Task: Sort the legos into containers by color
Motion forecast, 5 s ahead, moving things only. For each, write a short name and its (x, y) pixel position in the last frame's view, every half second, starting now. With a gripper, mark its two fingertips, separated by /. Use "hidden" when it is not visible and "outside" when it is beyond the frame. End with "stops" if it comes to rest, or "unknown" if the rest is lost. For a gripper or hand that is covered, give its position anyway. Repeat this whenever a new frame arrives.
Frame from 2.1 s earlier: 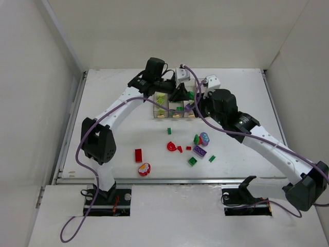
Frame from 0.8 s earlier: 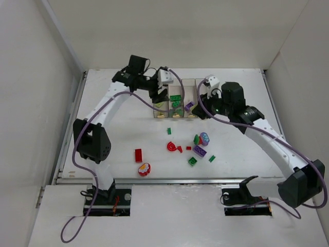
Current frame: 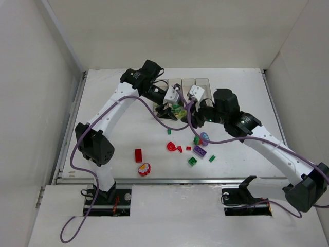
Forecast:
lime brick: (179, 113) (180, 114) (180, 114) (181, 115) (181, 117) (180, 117) (181, 117) (182, 117) (182, 117) (172, 104) (164, 99)
robot's left gripper: (184, 107)/(178, 119) (186, 113)/(182, 121) (185, 113)/(182, 121) (185, 112)/(181, 121) (185, 115)/(182, 121) (184, 116)/(182, 121) (184, 115)/(182, 120) (183, 114)/(181, 119) (182, 114)/(180, 119) (169, 100)/(169, 105) (161, 100)/(163, 103)
robot's right gripper: (180, 119)/(183, 113) (180, 119)/(183, 113) (180, 120)/(183, 114) (183, 122)/(186, 115) (181, 123)/(184, 116) (181, 122)/(184, 116) (179, 124)/(186, 112) (184, 123)/(189, 117) (184, 124)/(188, 119) (186, 132)/(190, 127) (180, 110)/(185, 106)

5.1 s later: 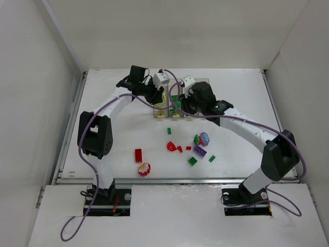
lime brick: (162, 98) (163, 108) (163, 108) (163, 108) (163, 108) (163, 108) (163, 108) hidden hidden hidden hidden
flat green brick: (196, 139) (196, 139) (196, 139) (196, 139) (196, 139) (195, 126) (189, 94) (182, 86) (177, 84) (176, 88) (177, 87)
square red brick: (200, 140) (200, 140) (200, 140) (200, 140) (200, 140) (200, 140) hidden hidden hidden hidden (173, 98)
rounded purple printed brick: (205, 138) (205, 138) (205, 138) (205, 138) (205, 138) (202, 126) (193, 94) (185, 86) (179, 84) (179, 88) (173, 98)
robot's left gripper: (160, 97)/(162, 100) (154, 88)/(163, 96) (136, 79)/(152, 88) (121, 66)/(141, 70) (126, 73)/(145, 77) (135, 77)/(151, 84) (147, 84)/(159, 100) (167, 72)/(177, 95) (175, 72)/(183, 96) (180, 79)/(184, 94) (174, 89)/(178, 103)
robot's right gripper: (181, 108)/(186, 105) (178, 99)/(183, 97) (173, 93)/(188, 87) (191, 121)/(203, 117) (193, 141)/(198, 139) (190, 131)/(192, 130) (189, 92)/(190, 92) (182, 79)/(183, 79) (179, 83)/(180, 83) (179, 88)/(180, 87) (180, 86)/(181, 86)

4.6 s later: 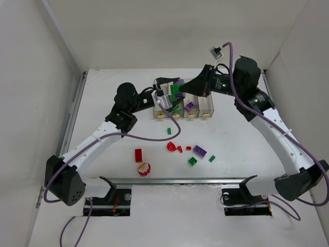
flat green brick: (176, 89) (178, 86) (183, 89) (186, 91) (172, 99) hidden (173, 97) hidden hidden hidden hidden
square red brick: hidden (173, 98) (169, 104) (164, 110) hidden hidden (168, 108) hidden hidden hidden hidden
rounded purple printed brick: (179, 89) (171, 101) (167, 105) (164, 108) (161, 106) (165, 108) (165, 107) (165, 104) (165, 101) (166, 101) hidden
robot's left gripper: (180, 79)/(185, 94) (173, 93)/(177, 106) (167, 98)/(172, 109) (162, 103)/(168, 114) (161, 101)/(166, 112) (165, 103)/(169, 114) (166, 104)/(171, 114) (165, 88)/(171, 98) (167, 92)/(172, 103) (168, 93)/(173, 104) (166, 95)/(171, 106)
robot's right gripper: (179, 88)/(180, 87) (180, 86)/(181, 86) (197, 81)/(200, 82) (184, 90)/(186, 90) (171, 95)/(186, 94) (166, 92)/(180, 86) (163, 89)/(178, 85) (169, 97)/(180, 94) (166, 98)/(177, 95) (163, 98)/(170, 96) (165, 99)/(171, 98)

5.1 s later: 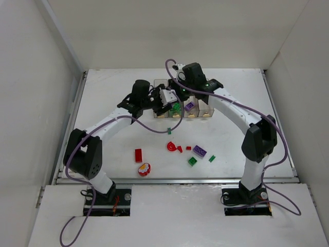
square red brick: hidden hidden (195, 92) (206, 103) stops
rounded purple printed brick: hidden hidden (162, 97) (165, 95) (172, 97) (189, 98) (189, 101) (188, 105) (188, 109) (188, 109) hidden
robot's left gripper: (166, 96)/(170, 107) (154, 103)/(158, 113) (154, 101)/(158, 111) (161, 95)/(165, 104) (173, 93)/(176, 103) (189, 93)/(192, 102) (188, 89)/(194, 103) (167, 68)/(179, 81) (137, 98)/(152, 108) (107, 116)/(126, 121) (98, 121)/(118, 122)
robot's right gripper: (166, 100)/(172, 99) (183, 92)/(188, 92) (202, 90)/(208, 90) (201, 95)/(214, 96) (201, 90)/(214, 90) (202, 88)/(216, 89) (203, 89)/(219, 90) (204, 97)/(220, 97) (183, 137)/(198, 132) (166, 137)/(178, 133) (166, 129)/(168, 128)

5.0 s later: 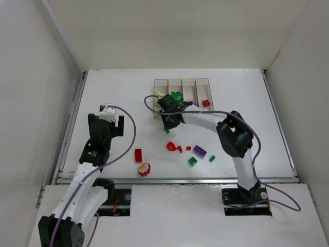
narrow green brick: (168, 131) hidden hidden hidden hidden (178, 97) (178, 97) (178, 97) hidden hidden hidden
square green brick: (192, 161) (192, 161) (192, 161) (192, 161) (192, 161) (192, 161) (192, 161) (191, 161) hidden hidden (177, 107)
robot's left gripper: (99, 121)/(118, 122) (98, 121)/(117, 122) (99, 121)/(118, 123) (100, 121)/(119, 123) (101, 121)/(120, 123) (105, 120)/(123, 123) stops
robot's right gripper: (166, 129)/(167, 128) (167, 130)/(170, 129) (164, 121)/(166, 120) (177, 98)/(179, 98) (175, 104)/(189, 102) (183, 155)/(198, 149) (187, 164)/(199, 159) (188, 163)/(194, 160) (174, 142)/(179, 139) (173, 103)/(180, 102) (165, 107)/(181, 103)

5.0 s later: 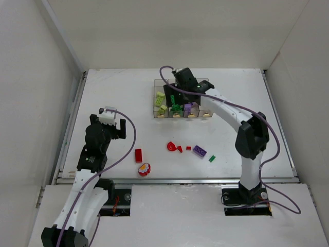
long red brick: (138, 155) (138, 155) (138, 155) (140, 154) (189, 105) (206, 93) (206, 102) (206, 107) stops
robot's left gripper: (105, 120)/(124, 123) (81, 121)/(102, 116) (71, 123)/(93, 115) (77, 123)/(100, 117) (88, 118)/(111, 119) (120, 125)/(131, 142) (141, 140)/(135, 160) (159, 153)/(153, 172) (146, 133)/(164, 141) (142, 151)/(160, 155) (98, 110)/(120, 106)
robot's right gripper: (167, 105)/(182, 101) (135, 146)/(150, 138) (133, 160)/(147, 153) (138, 155)/(144, 152) (181, 93)/(187, 93) (202, 101)/(209, 99) (201, 99)/(217, 97) (181, 121)/(198, 118) (181, 136)/(198, 135) (179, 139)/(196, 138) (146, 151)/(163, 150)

